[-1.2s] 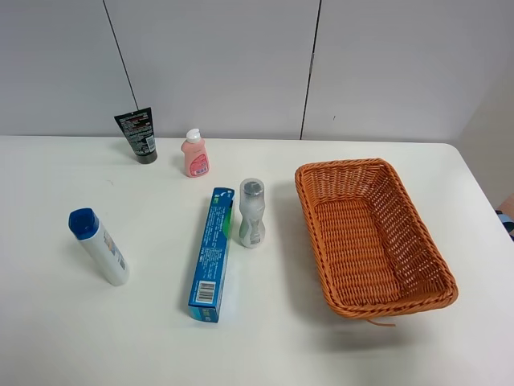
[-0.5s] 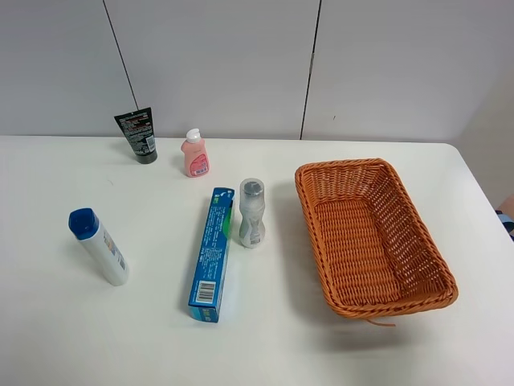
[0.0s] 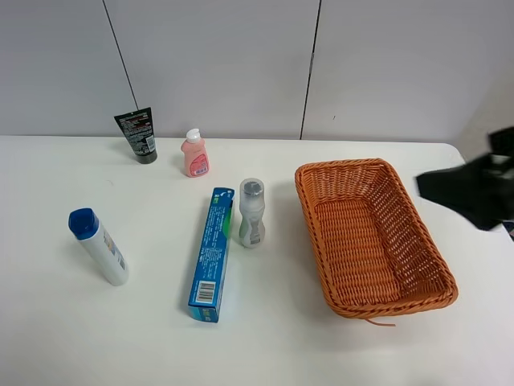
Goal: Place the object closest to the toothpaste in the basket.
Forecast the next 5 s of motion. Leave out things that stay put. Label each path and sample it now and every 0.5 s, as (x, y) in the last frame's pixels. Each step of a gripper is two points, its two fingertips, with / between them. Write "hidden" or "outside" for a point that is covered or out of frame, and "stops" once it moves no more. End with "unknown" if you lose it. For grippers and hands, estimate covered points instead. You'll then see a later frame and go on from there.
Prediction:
white bottle with silver cap: (252, 213) (252, 213) (252, 213) (252, 213) (251, 209) (252, 164) (311, 138) (344, 198) (360, 232) (356, 234) (352, 235)
black robot gripper: outside (271, 239)/(250, 216) (258, 238)/(239, 215) (245, 236)/(228, 213) (233, 232)/(233, 204) (231, 188)/(235, 160) (291, 149)/(299, 120) (323, 212)/(327, 190) (334, 238)/(324, 218) outside outside

